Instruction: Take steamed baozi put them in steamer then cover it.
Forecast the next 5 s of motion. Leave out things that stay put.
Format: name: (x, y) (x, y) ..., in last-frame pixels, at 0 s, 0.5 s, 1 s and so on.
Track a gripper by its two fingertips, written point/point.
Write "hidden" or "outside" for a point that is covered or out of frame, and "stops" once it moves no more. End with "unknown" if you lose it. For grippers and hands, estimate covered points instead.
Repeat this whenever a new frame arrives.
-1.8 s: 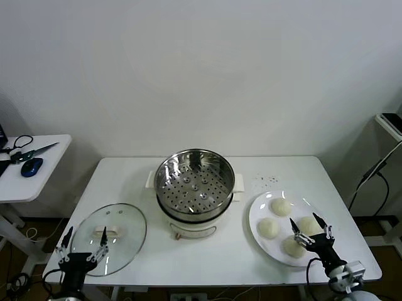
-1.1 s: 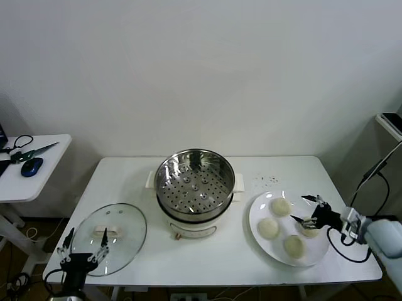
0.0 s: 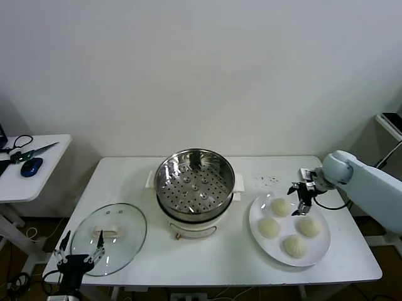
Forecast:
white baozi: (281, 207) (281, 207) (281, 207) (276, 194) (270, 178) (238, 147) (207, 156) (197, 168) stops
robot's left gripper: (70, 230)/(101, 229) (69, 231)/(101, 230) (69, 231)/(101, 230) (69, 233)/(100, 231) (70, 233)/(102, 233) (73, 236)/(105, 236) stops
robot's right gripper: (288, 197)/(291, 217) (282, 199)/(287, 219) (281, 201)/(286, 218) (280, 196)/(285, 213) (262, 161)/(271, 177) (220, 142)/(237, 154) (195, 159)/(214, 162) (188, 171)/(207, 172) (186, 171)/(208, 172) (196, 156)/(219, 160) (239, 151)/(253, 170)

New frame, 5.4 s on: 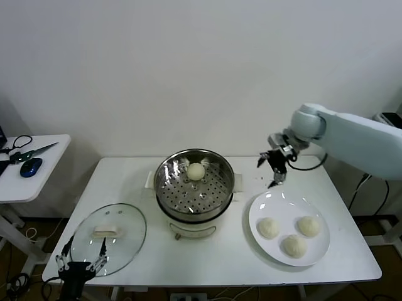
white baozi: (269, 228) (269, 228) (269, 228) (269, 221) (270, 203) (249, 177) (212, 152) (192, 172) (178, 185) stops
robot's left gripper: (73, 236)/(105, 237) (72, 239)/(104, 240) (71, 242)/(103, 243) (71, 242)/(103, 243) (72, 241)/(104, 242) (80, 238)/(111, 240) (83, 236)/(114, 238) stops
robot's right gripper: (266, 179)/(274, 200) (270, 208)/(277, 230) (267, 218)/(275, 239) (267, 221)/(274, 239) (270, 201)/(276, 219) (249, 151)/(254, 169) (200, 147)/(205, 165) (180, 170)/(184, 187) (176, 178)/(182, 198) (185, 167)/(192, 188) (232, 161)/(242, 183)

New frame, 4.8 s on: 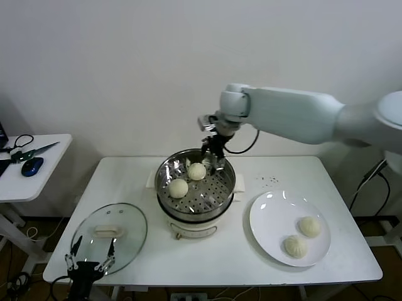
white baozi: (295, 246) (295, 246) (295, 246) (294, 244) (293, 243) (286, 238) (254, 222) (223, 206) (197, 195) (196, 199) (194, 203)
robot's left gripper: (82, 235)/(113, 237) (83, 236)/(114, 238) (82, 239)/(113, 241) (83, 240)/(114, 243) (84, 241)/(114, 244) (84, 242)/(114, 245) stops
robot's right gripper: (214, 156)/(223, 177) (265, 188)/(275, 211) (285, 221)/(296, 245) (292, 236)/(305, 260) (292, 237)/(302, 256) (287, 219)/(298, 237) (254, 163)/(272, 173) (200, 169)/(221, 172) (186, 201)/(207, 200) (183, 207)/(208, 205) (191, 178)/(216, 183)

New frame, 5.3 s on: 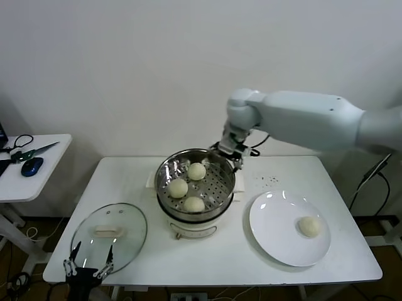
white baozi: (309, 226) (309, 226) (309, 226) (309, 226) (309, 225) (302, 205) (274, 192) (240, 183) (213, 178) (213, 183) (214, 186)
robot's left gripper: (81, 241)/(112, 244) (80, 240)/(111, 243) (81, 243)/(112, 246) (81, 245)/(112, 248) (82, 245)/(113, 248) (85, 243)/(115, 247) (93, 240)/(122, 245) (97, 237)/(126, 242) stops
robot's right gripper: (219, 159)/(239, 174) (275, 181)/(285, 203) (302, 211)/(311, 233) (309, 217)/(318, 239) (308, 219)/(314, 237) (301, 200)/(306, 217) (262, 154)/(266, 170) (220, 155)/(225, 172) (213, 172)/(218, 188) (212, 175)/(218, 194) (213, 165)/(219, 185)

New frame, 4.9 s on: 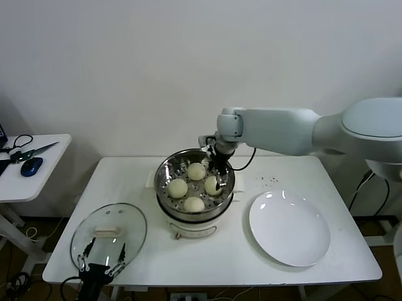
glass lid with white handle: (109, 240) (109, 240) (109, 240) (109, 240) (109, 240) (109, 240) (109, 240) (108, 239) (100, 236) (98, 222) (115, 197)
robot's left gripper: (96, 237)/(125, 242) (91, 235)/(121, 240) (86, 229)/(116, 234) (83, 220)/(112, 229) (93, 218)/(107, 235) (102, 217)/(106, 235) (102, 210)/(106, 227) (107, 211)/(109, 220) (106, 212)/(106, 214) (82, 199)/(83, 201) (84, 163)/(85, 164)
robot's right gripper: (212, 169)/(218, 189) (213, 145)/(216, 167) (226, 125)/(216, 146) (259, 131)/(241, 145) (284, 158)/(262, 167) (294, 176)/(272, 184) (298, 182)/(276, 190) (297, 186)/(275, 194) (298, 185)/(276, 193) (302, 183)/(280, 191) (299, 182)/(278, 191)

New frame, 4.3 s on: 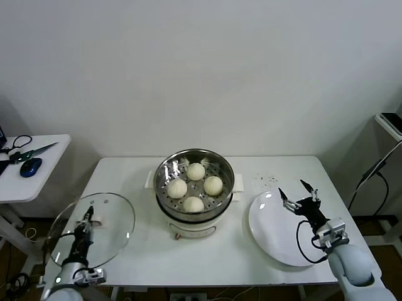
glass lid with white handle: (91, 231) (109, 207) (126, 182) (160, 173) (178, 175) (191, 179) (194, 181) stops
robot's left gripper: (93, 206)/(94, 208) (74, 179)/(75, 181) (115, 151)/(116, 153) (158, 145)/(159, 147) (187, 147)/(188, 149) (191, 153)/(192, 155) (193, 155)/(193, 157) (193, 156)/(193, 158) (193, 156)/(193, 158) (190, 154)/(190, 160) (184, 154)/(187, 172)
robot's right gripper: (301, 184)/(279, 192) (301, 182)/(279, 191) (300, 181)/(279, 190) (306, 184)/(284, 193) (309, 187)/(287, 196) stops

